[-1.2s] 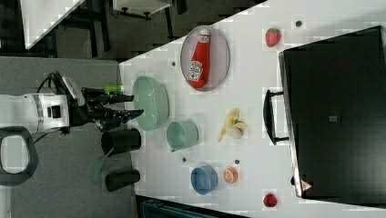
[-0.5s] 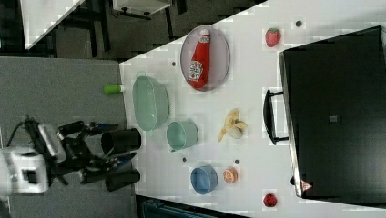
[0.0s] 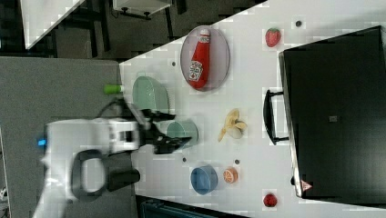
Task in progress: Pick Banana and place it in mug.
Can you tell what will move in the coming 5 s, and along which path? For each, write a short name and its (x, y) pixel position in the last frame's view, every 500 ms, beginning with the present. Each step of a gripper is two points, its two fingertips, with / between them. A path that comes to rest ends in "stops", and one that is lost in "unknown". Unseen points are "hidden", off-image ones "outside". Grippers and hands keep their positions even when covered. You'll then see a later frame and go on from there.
black robot gripper: (176, 116)/(192, 139) (208, 128)/(222, 146) (218, 125)/(230, 139) (228, 122)/(237, 132) (231, 120)/(238, 127) (199, 123)/(205, 130) (166, 127)/(173, 133) (138, 132)/(143, 138) (134, 143)/(139, 150) (140, 148)/(144, 155) (161, 140)/(165, 148)

